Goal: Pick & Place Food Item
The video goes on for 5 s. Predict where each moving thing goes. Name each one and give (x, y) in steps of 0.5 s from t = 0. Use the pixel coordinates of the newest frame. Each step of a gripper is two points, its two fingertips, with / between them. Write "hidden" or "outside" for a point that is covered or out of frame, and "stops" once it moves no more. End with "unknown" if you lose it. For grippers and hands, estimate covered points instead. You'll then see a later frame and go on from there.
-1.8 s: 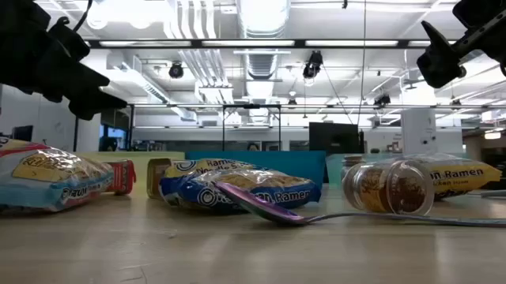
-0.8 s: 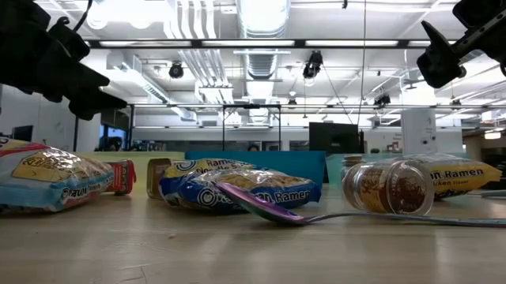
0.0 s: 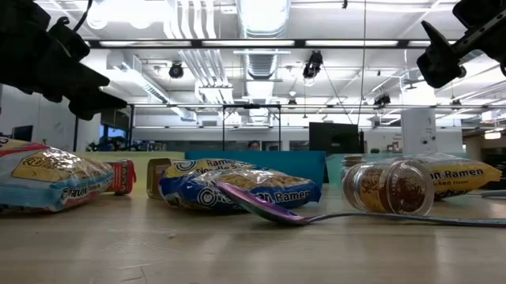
robot's left gripper: (126, 107)/(108, 86) (126, 107)/(108, 86) (126, 107)/(108, 86) (127, 104)/(108, 87) (135, 68)/(118, 32) (138, 77)/(130, 43) (143, 73)/(133, 39) (157, 75)/(151, 46) (153, 85)/(148, 58) stops
robot's right gripper: outside/(423, 26) outside/(423, 26) outside/(423, 26) outside/(422, 24) outside/(427, 6) (425, 33)/(395, 75) (401, 49)/(405, 87) (448, 126)/(463, 140) (486, 176)/(496, 176) outside outside

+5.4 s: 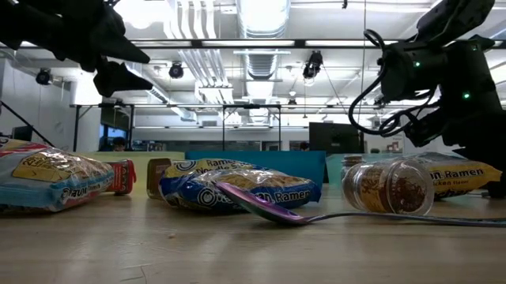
silver fork: (496, 194) (496, 194) hidden hidden (391, 92) (374, 121) (361, 150) hidden hidden hidden hidden
robot's left gripper: (153, 87)/(150, 63) (153, 88)/(151, 65) (155, 83)/(155, 60) (160, 71)/(159, 47) (167, 78)/(174, 56) (182, 74)/(191, 56) (181, 78)/(191, 62) (179, 83)/(189, 68) stops
robot's right gripper: outside outside outside (487, 152)/(488, 153) (396, 94)/(396, 95) (370, 127)/(371, 128) (364, 165)/(365, 165) (370, 182)/(371, 182) (372, 185)/(374, 184) (373, 185)/(375, 185) (372, 177)/(375, 177)

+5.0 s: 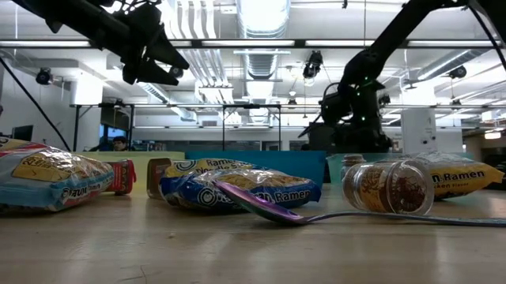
robot's right gripper: (372, 177)/(375, 177) (371, 162)/(374, 162) (368, 134)/(372, 135) (372, 122)/(376, 124) (379, 129)/(384, 132) (371, 115)/(386, 133) (365, 98)/(373, 125) (364, 110)/(370, 122) (357, 128)/(360, 131) (351, 149)/(352, 147) (349, 157)/(350, 153)

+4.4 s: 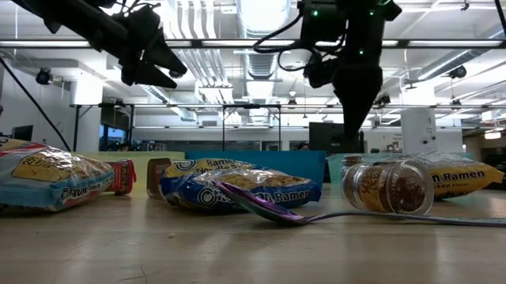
small orange spice jar: (353, 173) (353, 173) (353, 173) (353, 173) (353, 173) (353, 173) (352, 173) (354, 165) (353, 139) (337, 121) (311, 135)
robot's right gripper: (349, 141)/(351, 140) (347, 155)/(349, 151) (353, 166)/(354, 163) (350, 167)/(351, 163) (352, 170)/(353, 165) (353, 170)/(353, 168) (353, 169)/(352, 169) (361, 168)/(360, 167) (359, 130)/(360, 134) (334, 103)/(337, 107) (303, 124)/(305, 126)

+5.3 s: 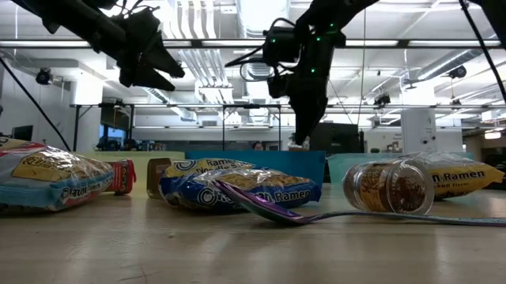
yellow chicken ramen packet: (445, 175) (445, 175) (445, 175) (445, 175) (445, 175) (445, 175) (445, 175) (445, 175) (445, 175) (434, 173) (413, 149)
robot's left gripper: (175, 89)/(184, 76) (174, 90)/(184, 77) (174, 90)/(184, 77) (174, 90)/(184, 77) (174, 90)/(184, 77) (174, 91)/(183, 78) (174, 91)/(183, 78) (174, 90)/(184, 77) (174, 91)/(183, 78) (170, 96)/(180, 83) (168, 99)/(178, 87)
robot's right gripper: (298, 143)/(300, 144) (300, 167)/(302, 168) (300, 163)/(301, 165) (301, 164)/(303, 167) (300, 160)/(304, 165) (309, 130)/(316, 135) (364, 122)/(380, 128) (406, 139)/(439, 154) (401, 158)/(440, 177) (401, 161)/(416, 169) (399, 159)/(400, 159)

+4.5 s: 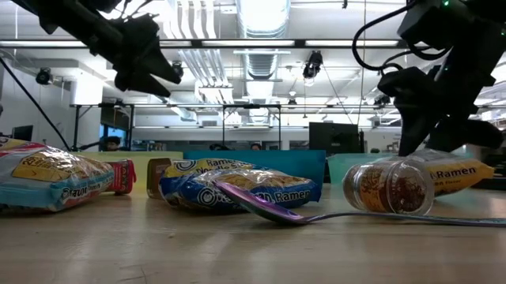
yellow chicken ramen packet: (434, 173) (413, 149) (392, 125) (372, 102) (339, 58) (311, 27) (283, 14) (259, 9) (241, 5) (237, 4) (236, 5)
robot's left gripper: (170, 96)/(180, 83) (168, 99)/(178, 87) (179, 86)/(191, 62) (189, 75)/(201, 43) (223, 68)/(228, 28) (237, 46)/(235, 2) (238, 30)/outside (239, 24)/outside (237, 12)/outside (235, 5)/outside (235, 5)/outside
robot's right gripper: (401, 161)/(416, 169) (399, 159)/(400, 159) (386, 134)/(386, 135) (365, 74)/(366, 74) (342, 30)/(342, 30) (317, 3)/(317, 4) outside outside outside outside outside

